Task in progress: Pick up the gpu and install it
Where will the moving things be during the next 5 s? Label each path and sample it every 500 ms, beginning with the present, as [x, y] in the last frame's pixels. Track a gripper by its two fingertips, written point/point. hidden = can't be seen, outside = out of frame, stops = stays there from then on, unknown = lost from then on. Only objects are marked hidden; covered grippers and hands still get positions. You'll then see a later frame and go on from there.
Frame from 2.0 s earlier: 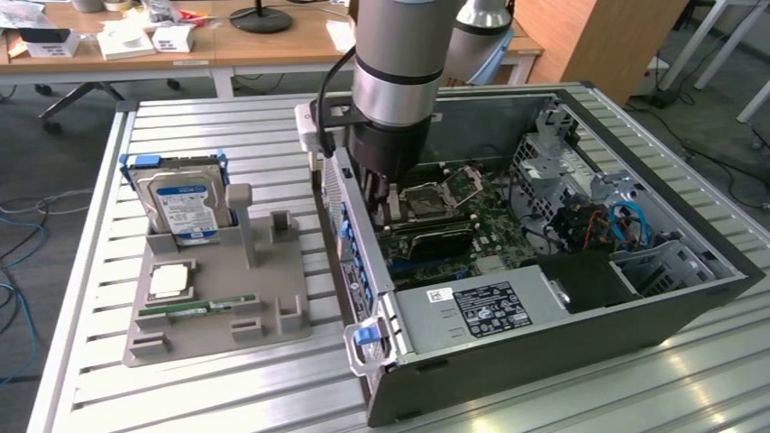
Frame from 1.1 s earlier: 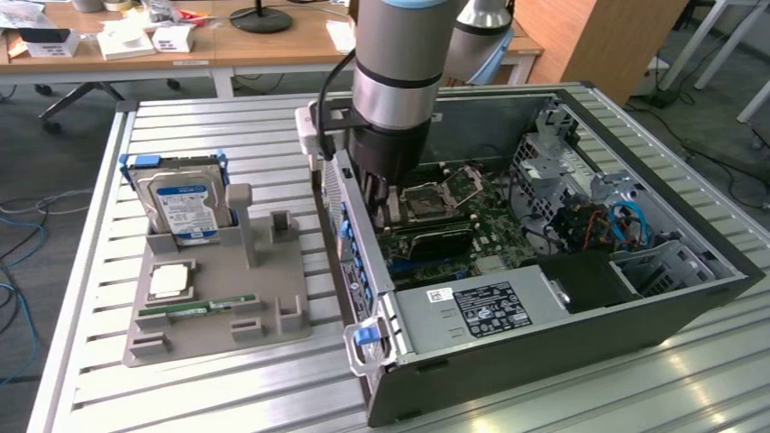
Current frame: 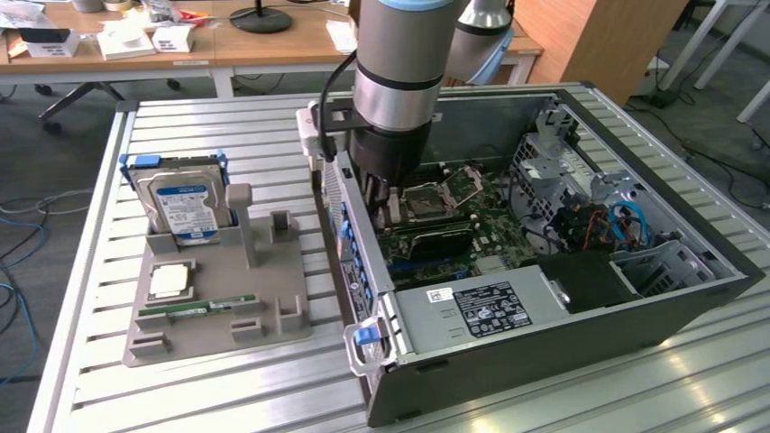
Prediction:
gripper: [374, 228]/[374, 228] [376, 228]/[376, 228] [380, 227]/[380, 227] [386, 226]/[387, 226] [394, 225]/[395, 225] [402, 224]/[402, 224] [409, 222]/[409, 223] [416, 221]/[417, 222] [422, 220]/[422, 221] stops

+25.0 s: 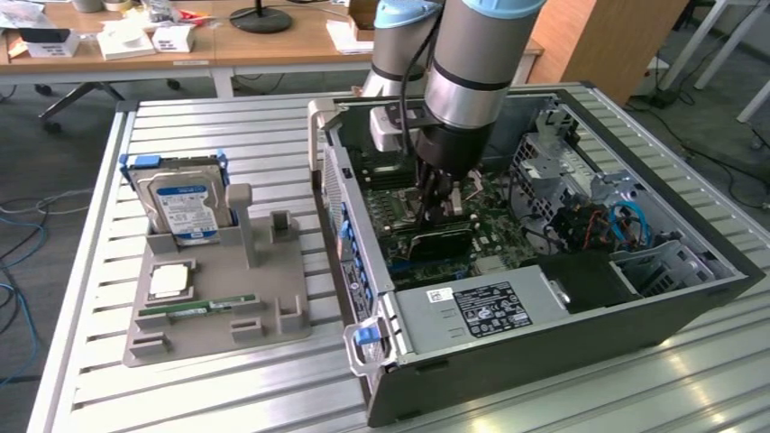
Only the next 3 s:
gripper: [425, 221]/[425, 222] [426, 216]/[426, 217] [428, 212]/[428, 212] [429, 207]/[429, 208] stops

